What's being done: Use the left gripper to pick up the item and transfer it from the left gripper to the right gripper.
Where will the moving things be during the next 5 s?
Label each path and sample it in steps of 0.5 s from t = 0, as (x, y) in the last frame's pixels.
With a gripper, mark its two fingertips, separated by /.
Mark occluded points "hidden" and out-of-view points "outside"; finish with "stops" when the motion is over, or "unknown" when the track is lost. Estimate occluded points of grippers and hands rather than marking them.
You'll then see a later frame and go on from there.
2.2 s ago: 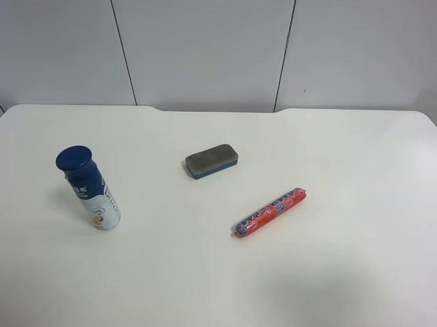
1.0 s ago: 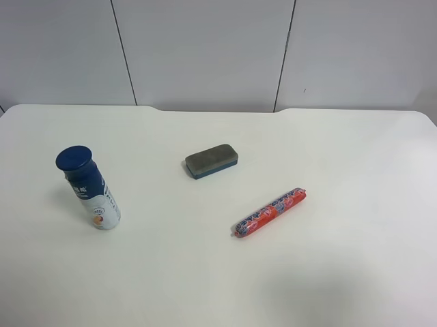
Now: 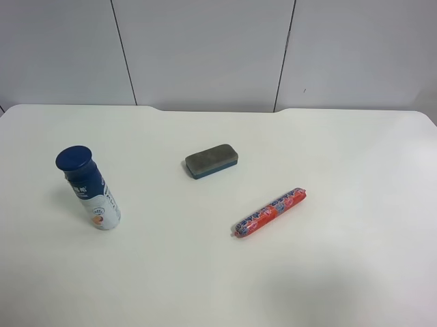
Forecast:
blue and white drink bottle: (89, 189) (89, 189) (89, 189) (89, 189) (89, 189) (89, 189) (89, 189) (89, 189) (89, 189) (89, 188) (97, 177)
left gripper: outside outside (58, 136)/(0, 127) (81, 159)/(5, 150) (99, 173)/(24, 161) (110, 184)/(43, 169) (110, 189)/(55, 176) (106, 192)/(66, 181) (104, 193)/(73, 184) (103, 192)/(72, 183) (110, 178)/(77, 170)

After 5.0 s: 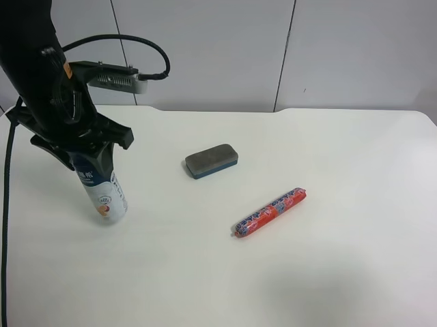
blue and white drink bottle: (94, 177) (129, 172) (164, 166) (190, 160) (205, 153) (220, 146) (226, 143) (226, 143) (224, 146) (223, 149) (223, 150)
left gripper: (108, 179)/(74, 170) (138, 166)/(106, 165) (169, 153)/(138, 160) (192, 141)/(162, 155) (206, 133)/(176, 150) (220, 125)/(190, 145) (225, 122)/(196, 143) (225, 121)/(196, 142) (225, 124)/(195, 145) stops
right gripper: outside outside outside outside outside outside outside (329, 165)/(370, 113) (288, 175)/(322, 117) (248, 184)/(275, 122) (235, 194)/(260, 130)

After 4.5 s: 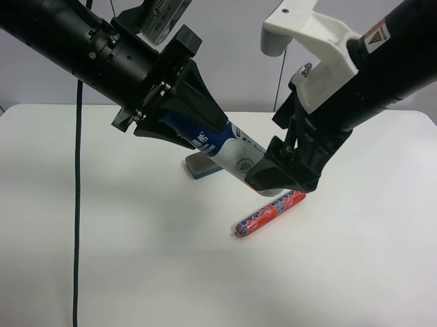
left gripper: (225, 127)/(195, 148) (225, 127)/(195, 148) (226, 127)/(196, 149) (226, 127)/(196, 149) (226, 127)/(196, 149) (228, 124)/(194, 147) (234, 115)/(185, 141) (228, 112)/(178, 140) (208, 105)/(164, 136) (179, 90)/(139, 120) (150, 69)/(110, 94)
right gripper: (249, 184)/(275, 122) (235, 193)/(261, 130) (227, 199)/(249, 139) (231, 194)/(248, 148) (230, 191)/(247, 152) stops

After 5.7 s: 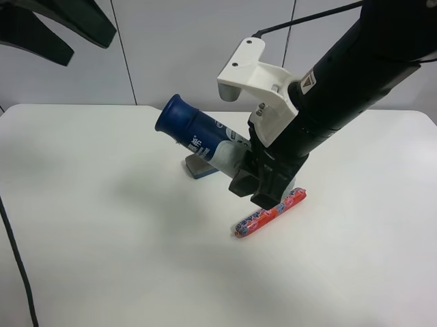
blue and white drink bottle: (223, 148) (223, 148) (223, 148) (223, 148) (223, 148) (223, 148) (223, 148) (224, 146) (239, 109) (291, 85) (354, 74)
right gripper: (232, 191)/(249, 153) (232, 191)/(249, 153) (232, 191)/(249, 153) (232, 191)/(249, 153) (232, 191)/(249, 153) (232, 191)/(249, 153) (232, 191)/(249, 153) (231, 191)/(249, 153) (240, 154)/(262, 118) (284, 126)/(311, 96) (338, 107)/(372, 85)

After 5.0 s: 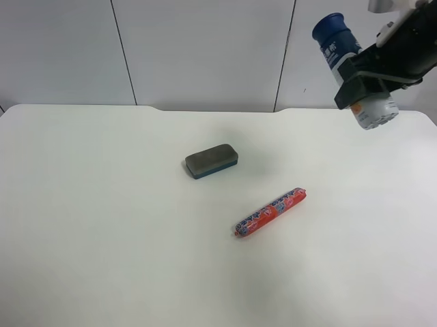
blue and white drink bottle: (355, 72) (347, 100) (340, 129) (342, 144) (346, 151) (342, 160) (335, 165) stops
right gripper: (339, 105)/(372, 83) (335, 129)/(365, 109) (331, 154)/(357, 135) (335, 167)/(359, 150) (339, 173)/(363, 156) (332, 175)/(367, 162) (329, 176)/(369, 164) (331, 165)/(373, 154) (337, 144)/(383, 134) (387, 99)/(425, 87) outside

